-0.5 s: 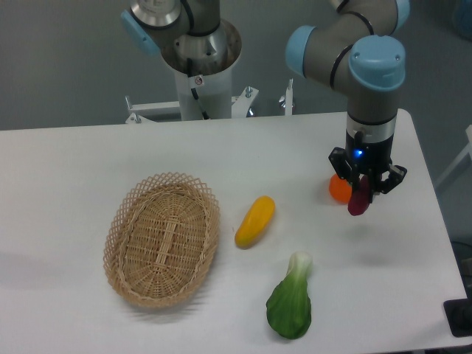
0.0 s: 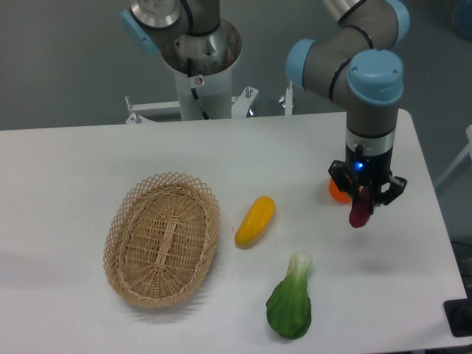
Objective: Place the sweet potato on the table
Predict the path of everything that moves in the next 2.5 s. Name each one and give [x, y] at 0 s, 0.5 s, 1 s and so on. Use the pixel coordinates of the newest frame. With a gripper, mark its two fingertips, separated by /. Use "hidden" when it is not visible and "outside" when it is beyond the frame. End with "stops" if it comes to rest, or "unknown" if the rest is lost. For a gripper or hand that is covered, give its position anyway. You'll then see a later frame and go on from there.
purple sweet potato: [361, 208] [362, 240] [360, 268] [351, 276] stops
gripper: [371, 209]/[358, 205] [369, 235]/[356, 232] [370, 274]/[357, 271] [359, 277]/[347, 273] [360, 281]/[337, 272] [384, 268]/[341, 257]

